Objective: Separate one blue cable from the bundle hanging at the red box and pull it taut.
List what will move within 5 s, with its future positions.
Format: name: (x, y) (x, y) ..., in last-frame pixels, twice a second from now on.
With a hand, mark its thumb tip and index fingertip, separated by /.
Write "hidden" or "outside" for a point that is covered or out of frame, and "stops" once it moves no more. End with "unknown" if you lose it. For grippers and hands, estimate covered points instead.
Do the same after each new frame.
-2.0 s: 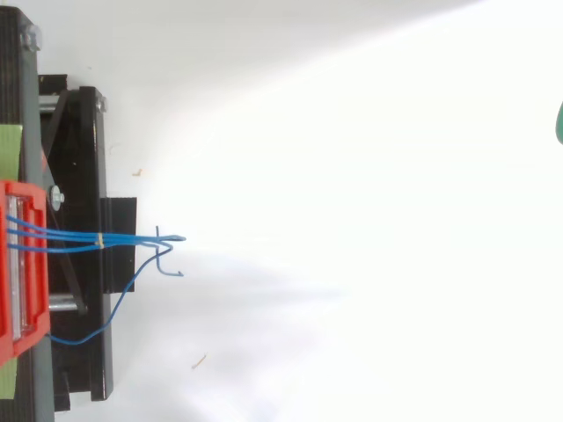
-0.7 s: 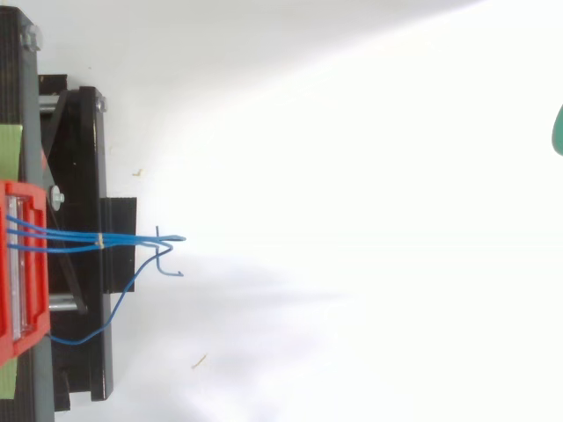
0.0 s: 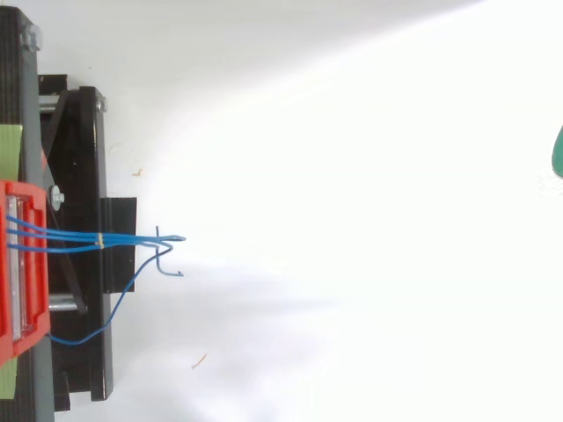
robot hand: outside (561, 308)/(457, 245) (530, 288)/(360, 235) (453, 252)/(310, 200) (386, 224)/(267, 173) (350, 232)/(247, 182) (311, 245)/(226, 199) (302, 233)/(222, 186) (284, 229)/(214, 181) (239, 229)/(182, 194) (195, 237)/(145, 213)

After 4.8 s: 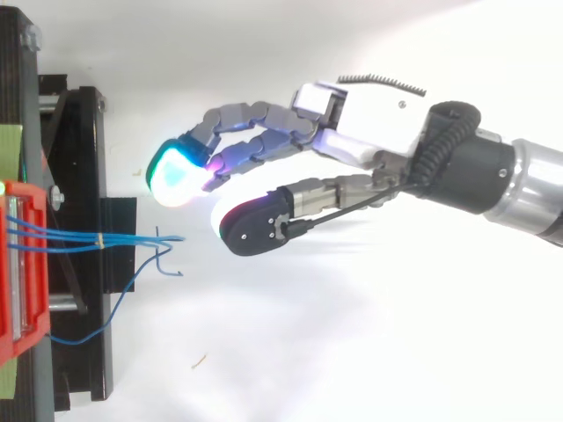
blue cable bundle: (102, 246) (102, 246) (102, 246) (104, 243) (106, 234) (111, 226) (115, 231) (115, 230) (112, 223) (114, 221) (118, 220)
robot hand: (213, 230)/(165, 204) (167, 246)/(115, 228) (162, 277)/(103, 267) (164, 285)/(97, 281) (165, 278)/(94, 278) (161, 264)/(101, 269) (154, 259)/(110, 285) (148, 244)/(112, 285) (146, 231)/(112, 267) (144, 231)/(113, 261) (142, 235)/(114, 260)

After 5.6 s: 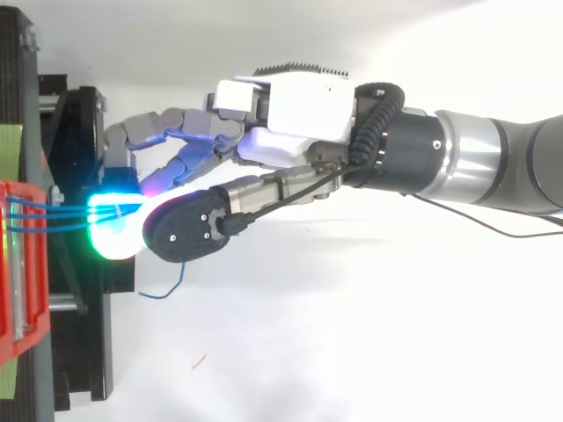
blue cable bundle: (121, 219) (119, 231) (121, 240) (121, 245) (120, 249) (123, 254) (132, 250) (132, 247) (133, 239) (133, 233) (130, 232)
robot hand: (139, 239)/(116, 259) (145, 268)/(117, 271) (143, 264)/(119, 280) (136, 258)/(119, 285) (132, 266)/(119, 288) (125, 276)/(113, 298) (116, 282)/(103, 297) (136, 308)/(107, 297) (141, 293)/(123, 293) (147, 280)/(136, 289) (150, 271)/(132, 284)

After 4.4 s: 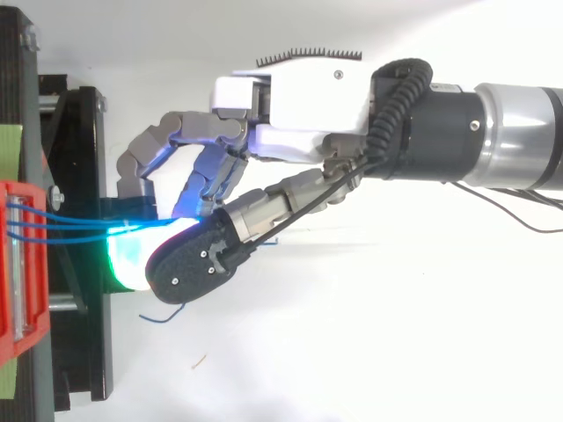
blue cable bundle: (134, 234) (131, 232) (129, 230) (134, 228) (138, 225) (138, 226) (128, 228) (133, 215) (135, 201) (133, 199) (128, 213)
robot hand: (146, 281)/(136, 290) (149, 273)/(133, 285) (149, 266)/(129, 280) (136, 265)/(120, 280) (122, 264)/(112, 280) (114, 252)/(109, 281) (139, 222)/(138, 276) (149, 212)/(141, 255) (151, 183)/(145, 233) (142, 200)/(134, 232) (142, 249)/(126, 250)

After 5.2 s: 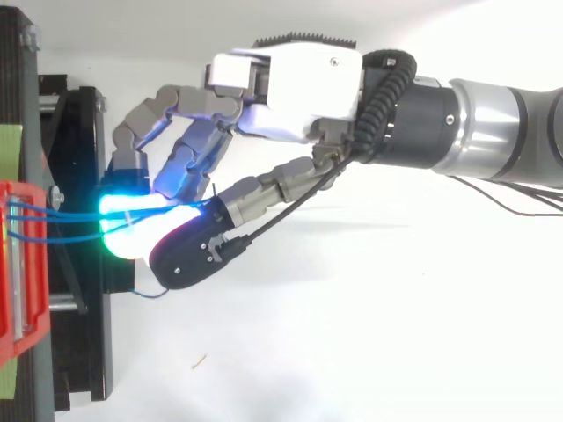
blue cable bundle: (126, 220) (126, 219) (127, 218) (126, 217) (127, 212) (134, 205) (131, 210) (127, 215) (128, 215) (129, 212) (131, 210)
robot hand: (147, 268)/(127, 258) (146, 264)/(131, 262) (145, 260)/(135, 266) (131, 216)/(135, 254) (140, 239)/(132, 249) (136, 192)/(137, 227) (128, 222)/(126, 242) (119, 252)/(116, 258) (115, 246)/(115, 256) (114, 232)/(117, 249) (112, 217)/(119, 242)

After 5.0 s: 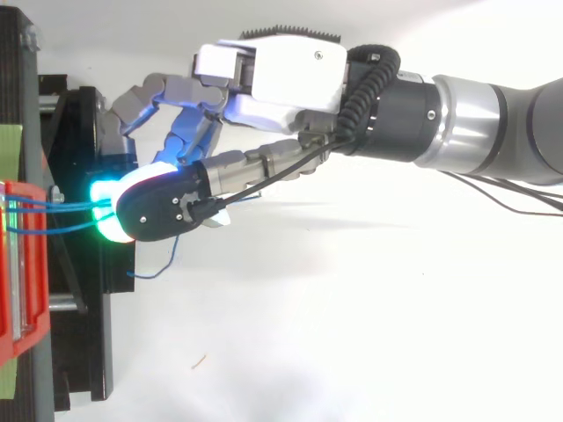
blue cable bundle: (131, 210) (127, 206) (131, 220) (145, 250) (155, 260) (154, 265) (153, 262) (153, 261) (152, 260) (152, 258) (153, 252)
robot hand: (112, 217)/(119, 242) (112, 217)/(116, 240) (127, 236)/(129, 252) (164, 267)/(169, 272) (169, 280)/(171, 278) (174, 281)/(166, 271) (173, 279)/(164, 265) (175, 281)/(158, 262) (176, 284)/(153, 260) (176, 285)/(148, 258) (174, 284)/(144, 255)

